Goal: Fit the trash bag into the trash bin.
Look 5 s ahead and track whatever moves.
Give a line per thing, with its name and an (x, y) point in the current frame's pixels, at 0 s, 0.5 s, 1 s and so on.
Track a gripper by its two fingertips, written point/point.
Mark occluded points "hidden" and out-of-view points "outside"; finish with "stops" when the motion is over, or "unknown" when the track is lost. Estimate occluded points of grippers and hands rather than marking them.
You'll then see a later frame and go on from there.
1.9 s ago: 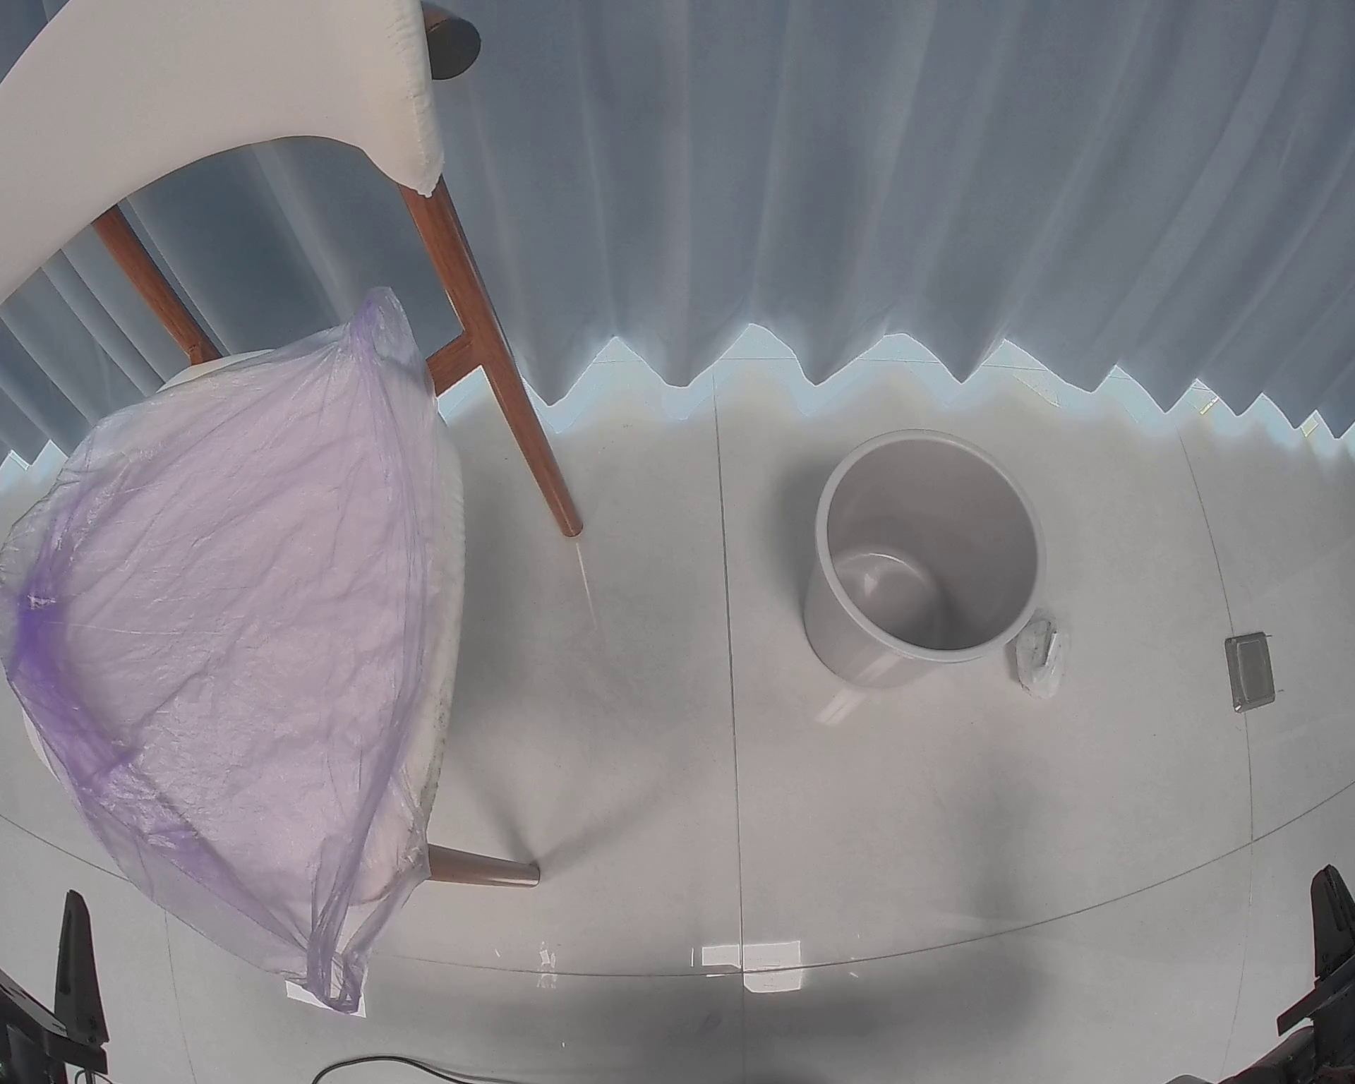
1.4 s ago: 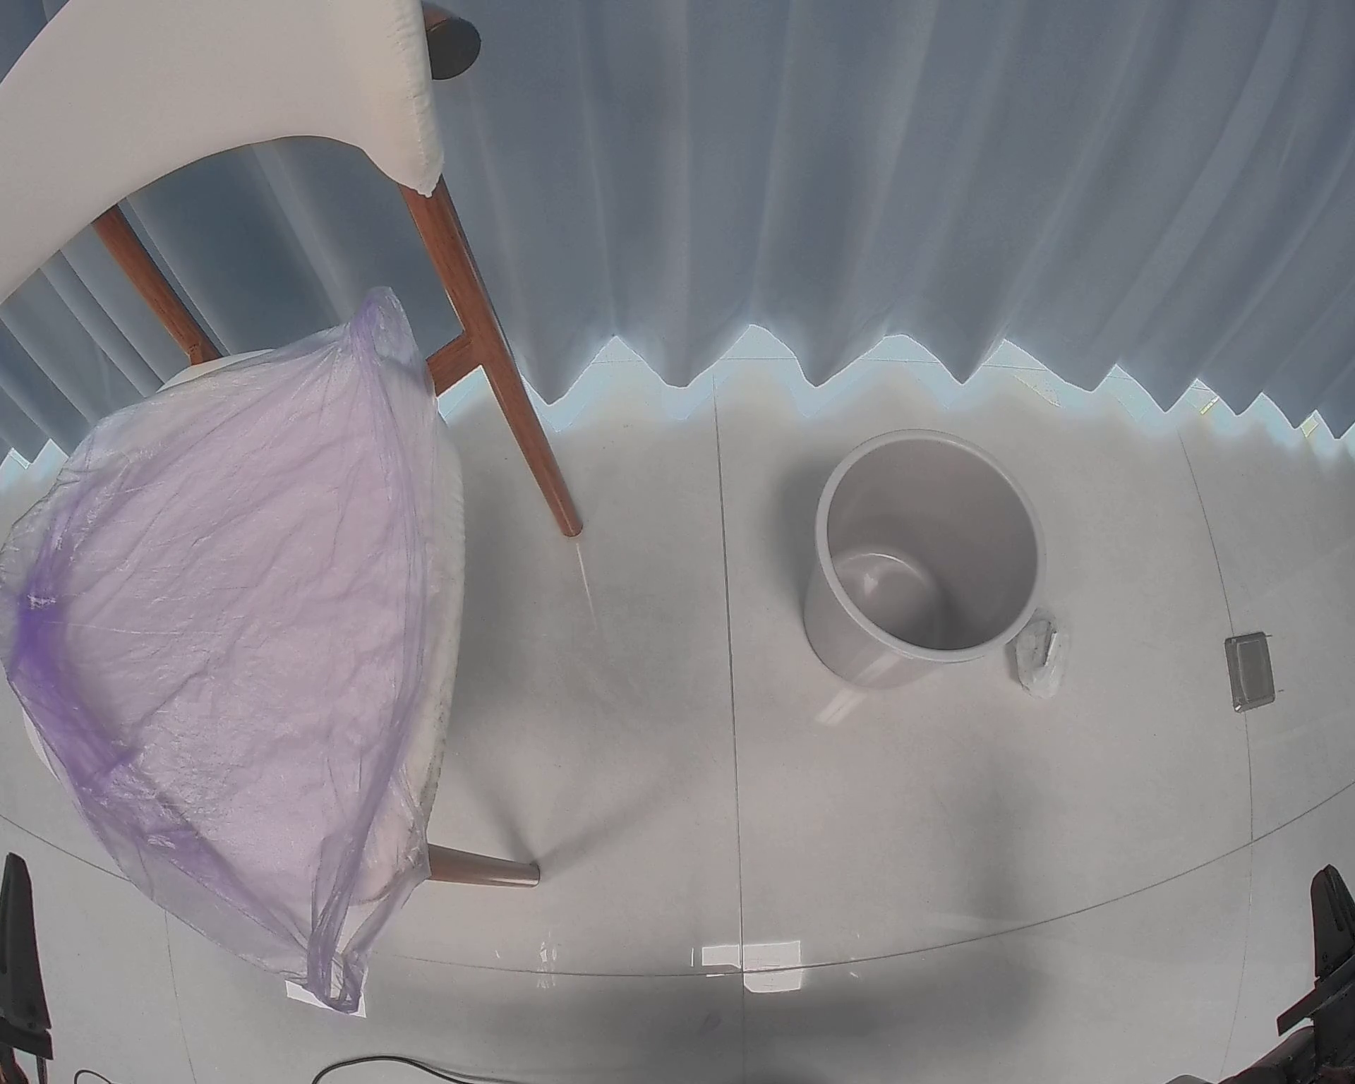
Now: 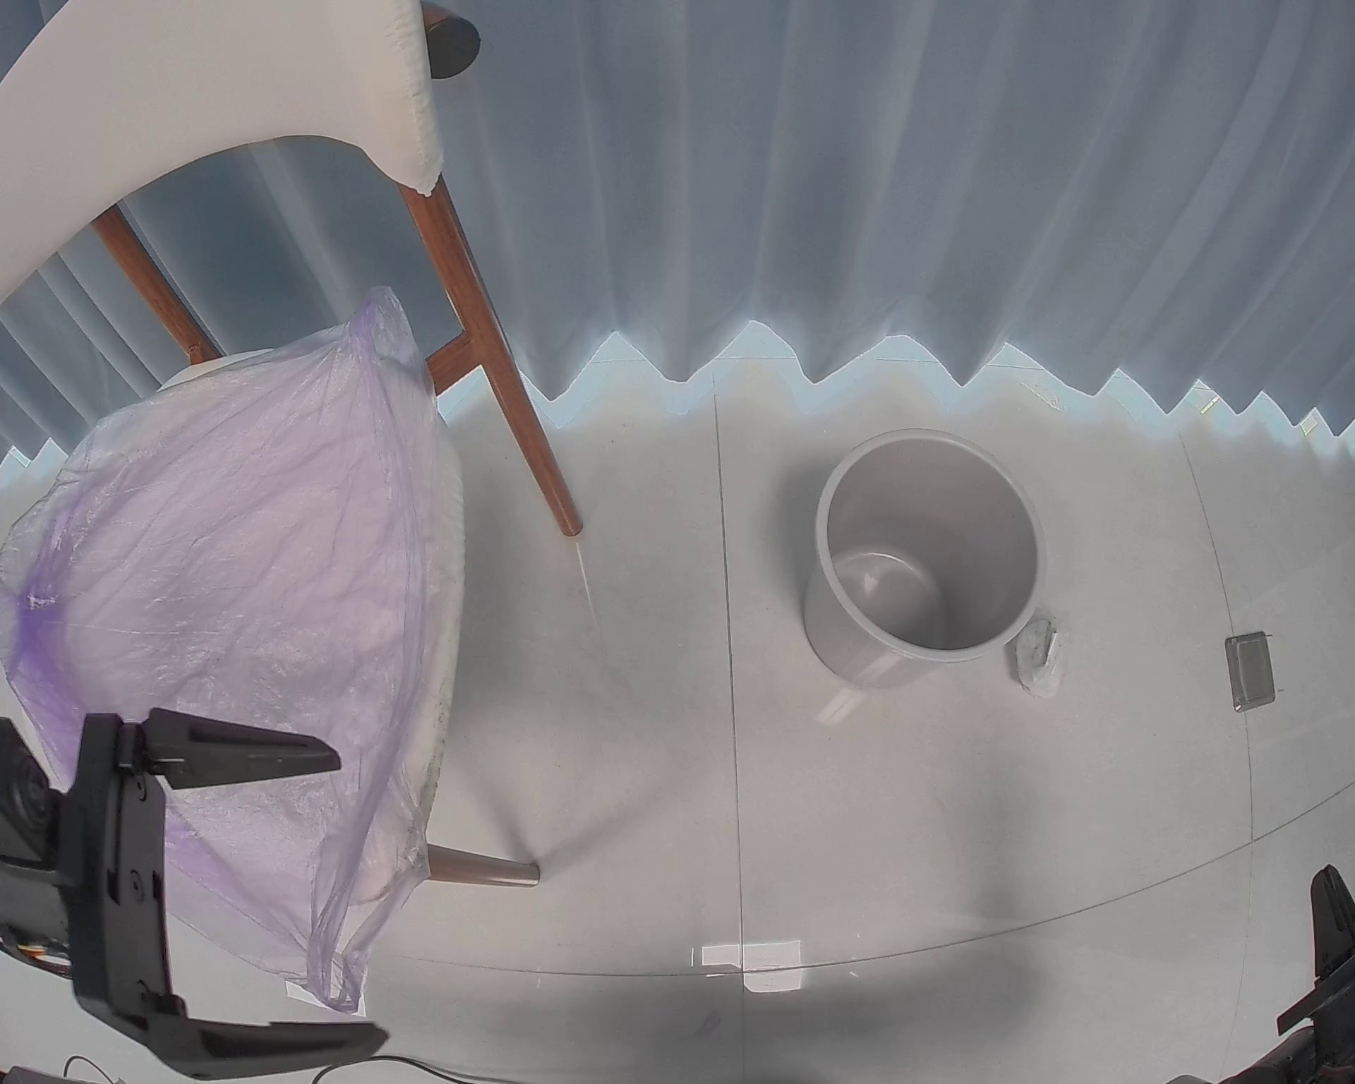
robot's left gripper: (332, 759)/(374, 1031) (298, 611)/(429, 787) (194, 546)/(370, 656) (281, 587)/(442, 705) (293, 603)/(436, 707) (310, 604)/(442, 695) (398, 649)/(405, 654) (394, 636)/(402, 641) (336, 601)/(344, 606) (306, 597)/(311, 601) (261, 499)/(264, 499)

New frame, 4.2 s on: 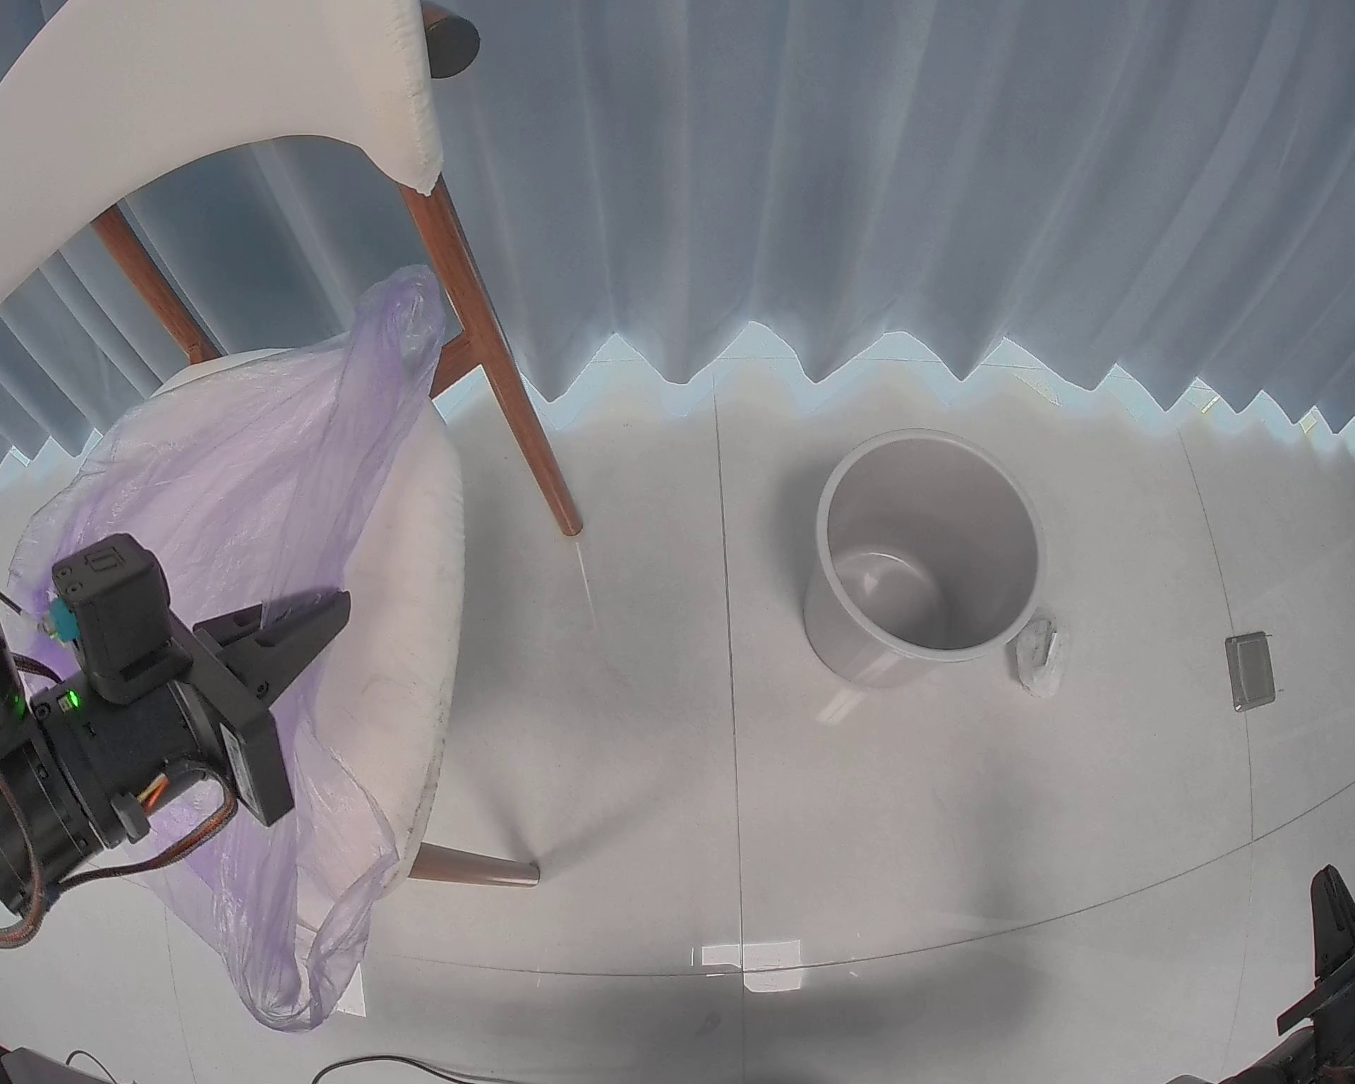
purple plastic trash bag: (227, 633) (218, 629) (220, 627) (221, 626) (222, 623) (232, 622) (242, 626) (261, 647) (321, 702) (358, 721) (379, 716)
robot's left gripper: (335, 599)/(342, 604) (292, 592)/(296, 594) (258, 508)/(261, 508) (248, 510)/(249, 510) (263, 549)/(265, 549) (270, 564)/(272, 565) (271, 567)/(272, 568) (227, 586)/(228, 589) (221, 590)/(222, 593) (227, 592)/(228, 595) (250, 635)/(251, 638)

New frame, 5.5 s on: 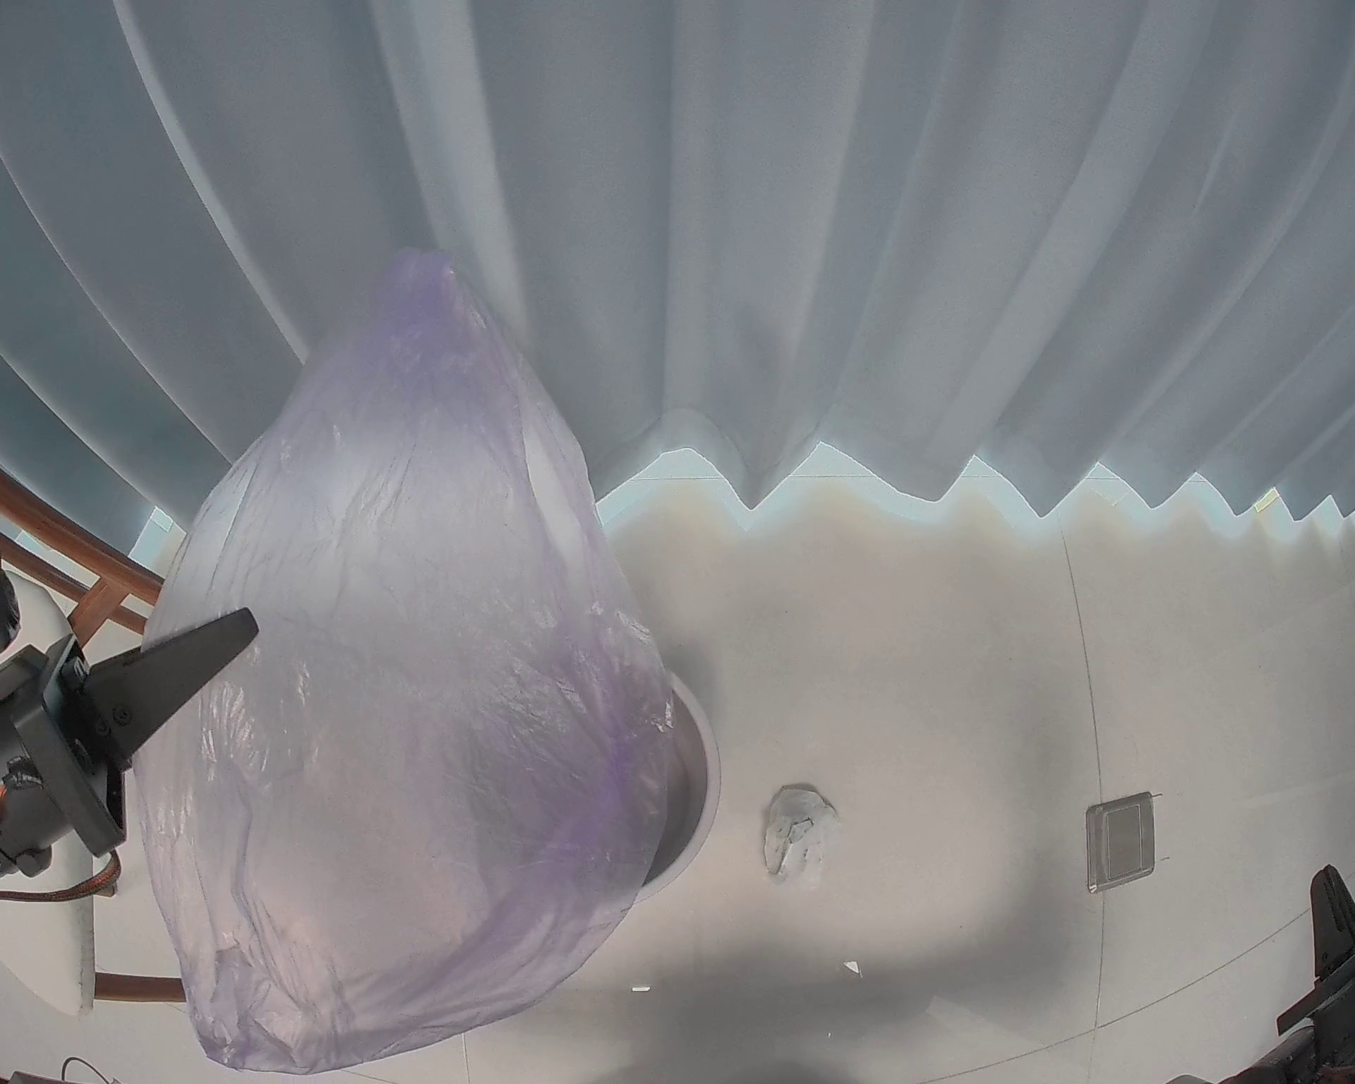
purple plastic trash bag: (400, 711) (400, 714) (417, 716) (445, 716) (482, 730) (498, 737) (487, 720) (480, 707) (472, 694) (468, 688) (478, 694)
robot's left gripper: (243, 622)/(245, 623) (279, 650)/(281, 651) (337, 696)/(340, 698) (371, 644)/(376, 645) (422, 699)/(426, 701) (393, 722)/(398, 724) (385, 689)/(389, 691) (376, 669)/(381, 671) (372, 644)/(376, 645) (373, 644)/(377, 644) (389, 661)/(393, 663)
robot's right gripper: (1319, 879)/(1323, 877) (1319, 879)/(1323, 877) (1319, 879)/(1323, 877) (1319, 879)/(1323, 877) (1319, 879)/(1323, 877) (1319, 879)/(1323, 877) (1319, 879)/(1323, 877) (1319, 879)/(1323, 877) (1323, 877)/(1326, 875) (1328, 873)/(1332, 872) outside

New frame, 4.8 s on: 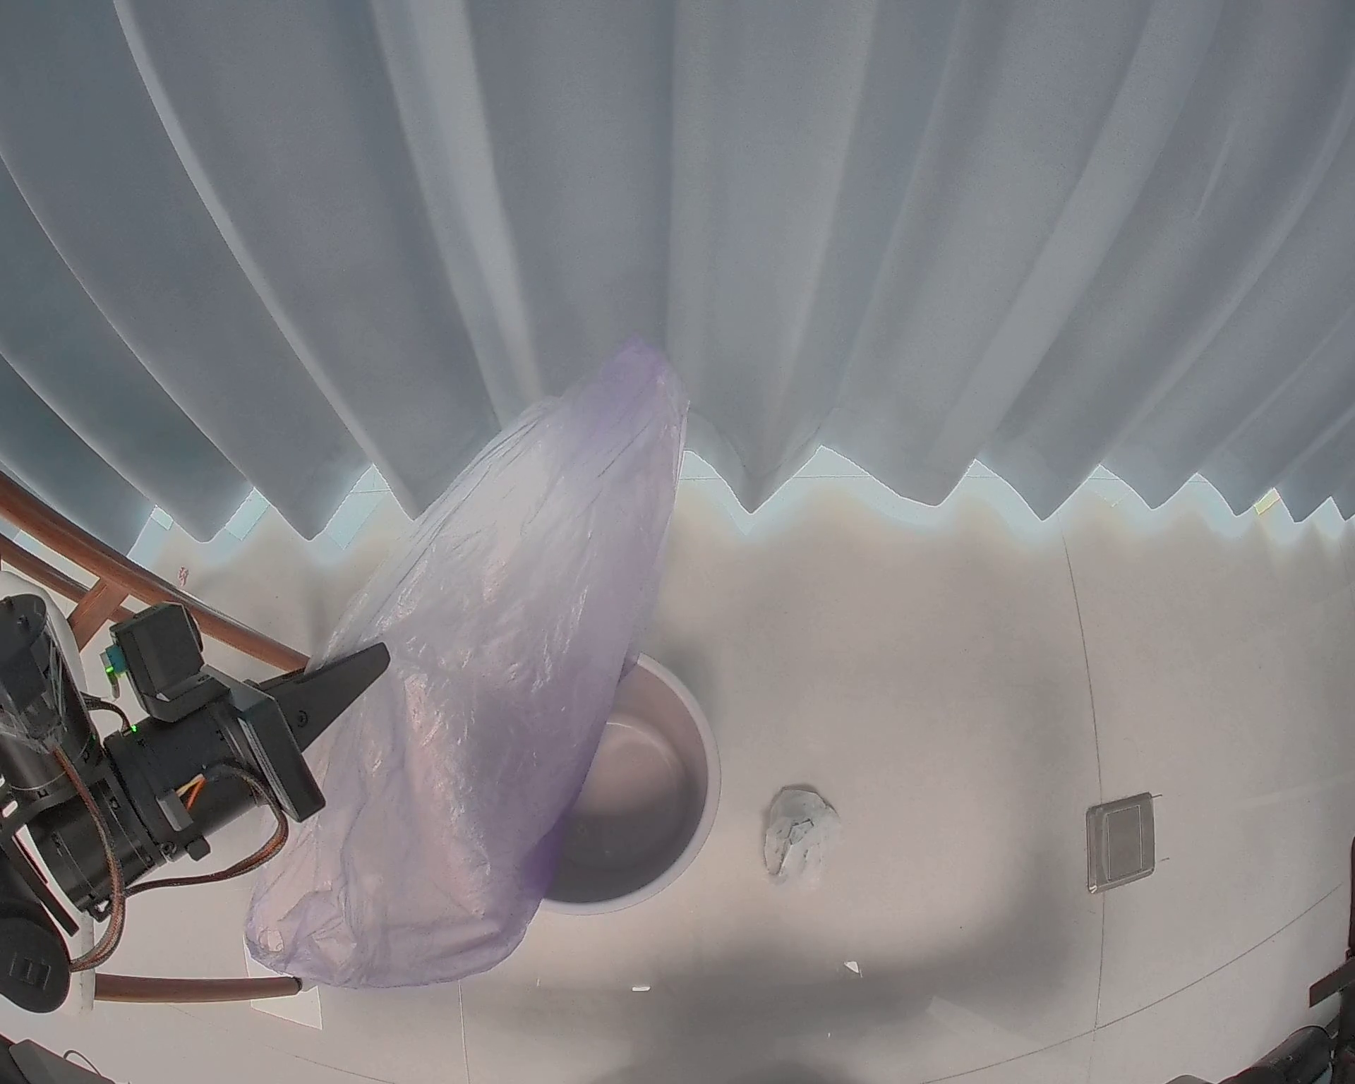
purple plastic trash bag: (474, 694) (483, 694) (483, 694) (493, 716) (521, 737) (542, 733) (553, 743) stops
robot's left gripper: (379, 654)/(383, 655) (398, 664)/(402, 665) (395, 658)/(400, 660) (402, 688)/(406, 690) (436, 736)/(441, 739) (464, 753)/(469, 756) (471, 763)/(476, 766) stops
robot's right gripper: outside (1338, 851)/(1341, 848) (1233, 888)/(1232, 887) (1136, 853)/(1136, 853) (990, 780)/(991, 781) (895, 826)/(897, 827) (785, 943)/(788, 942) (706, 1018)/(710, 1016) (672, 1078)/(676, 1076) outside outside

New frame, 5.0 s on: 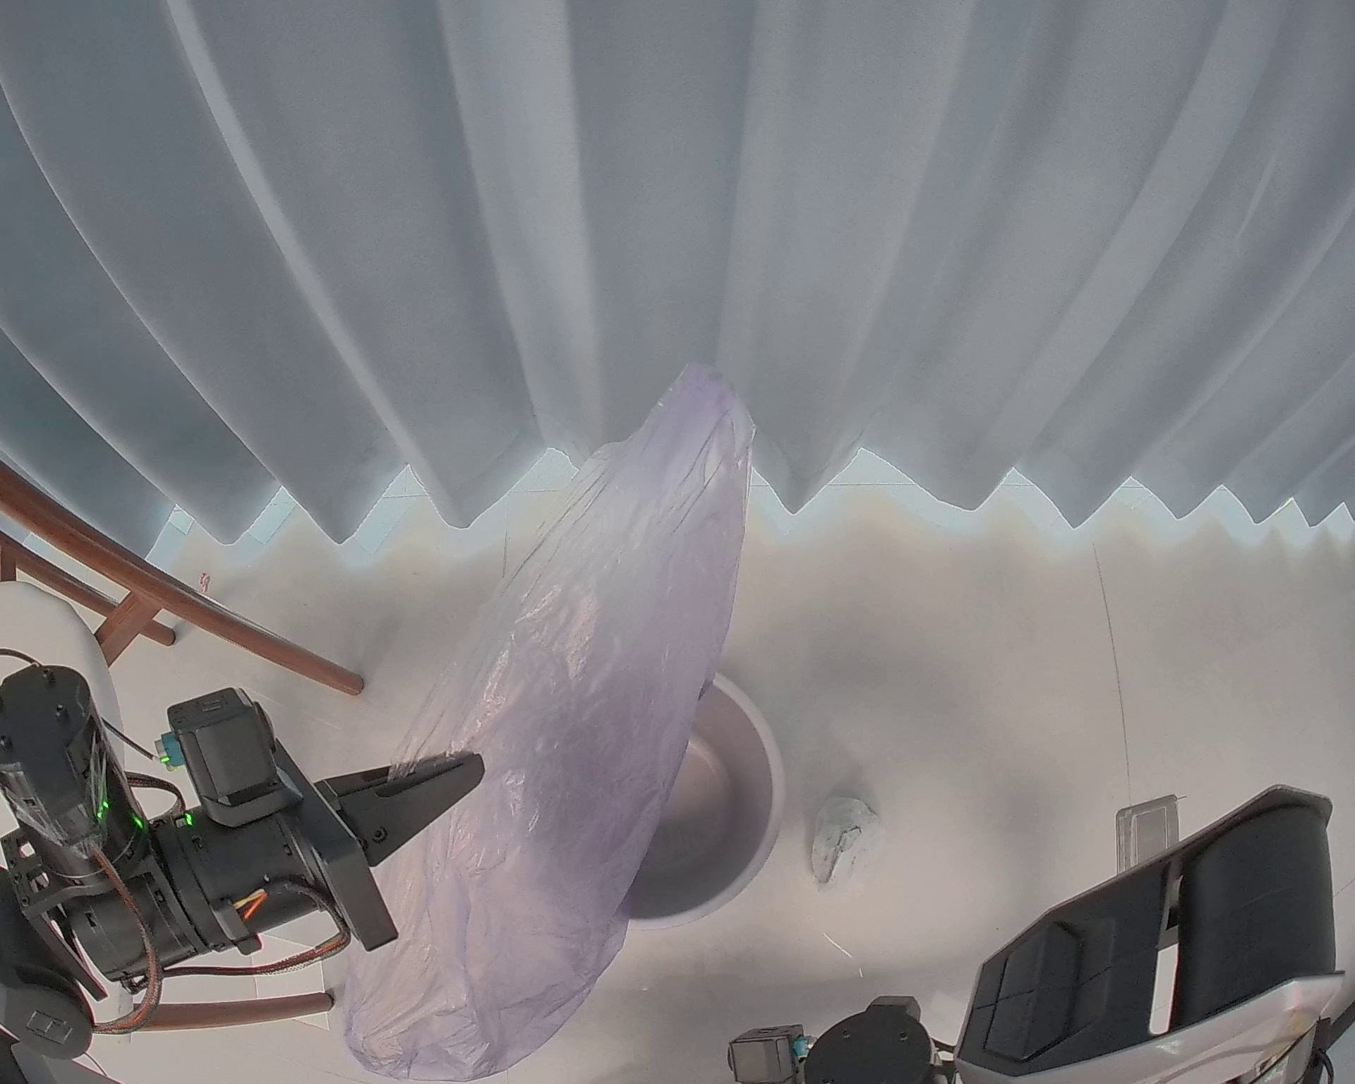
purple plastic trash bag: (553, 743) (555, 743) (554, 743) (562, 728) (579, 719) (585, 755) (595, 766) (595, 770) (592, 784) (589, 800) (598, 815)
robot's left gripper: (472, 764)/(477, 767) (479, 765)/(484, 769) (480, 764)/(485, 768) (479, 766)/(485, 769) (484, 796)/(489, 800) (486, 814)/(492, 818) (489, 821)/(494, 825) (488, 858)/(493, 863) (497, 908)/(502, 913) stops
robot's right gripper: outside outside (481, 1080)/(486, 1078) (529, 932)/(534, 932) (544, 833)/(549, 833) (570, 949)/(576, 949) (697, 989)/(702, 988) (734, 839)/(739, 839) (718, 728)/(722, 728) (747, 598)/(751, 598) (676, 724)/(679, 724)

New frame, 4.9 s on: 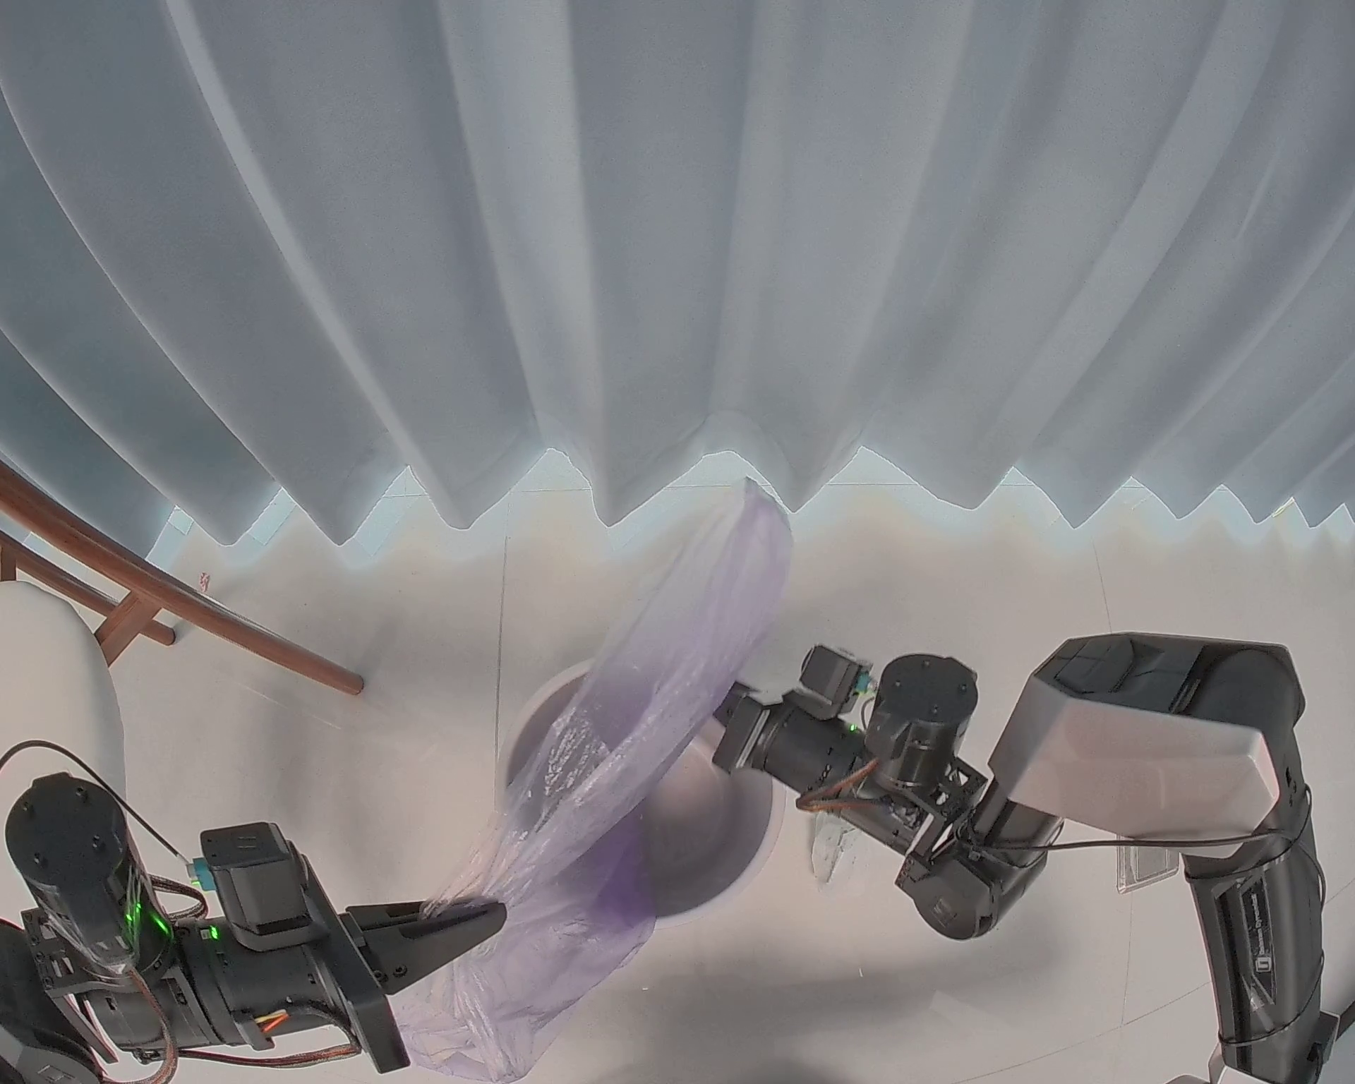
purple plastic trash bag: (595, 817) (609, 804) (623, 791) (635, 782) (646, 778) (654, 775) (652, 775) (653, 777) (658, 775) (683, 774) (690, 773)
robot's left gripper: (496, 909)/(500, 914) (489, 890)/(494, 895) (493, 877)/(498, 882) (530, 813)/(535, 816) (544, 831)/(550, 834) (543, 843)/(548, 846) (538, 837)/(543, 840) (537, 846)/(542, 849) (502, 817)/(592, 874) (498, 813)/(599, 875) (483, 816)/(581, 876)
robot's right gripper: (683, 680)/(687, 680) (628, 852)/(632, 851) (686, 871)/(690, 870) (730, 828)/(733, 829) (664, 763)/(727, 826) (658, 659)/(719, 758) (680, 690)/(735, 778) (708, 746)/(711, 751) (706, 751)/(710, 756) (748, 760)/(753, 761) (763, 747)/(767, 748)

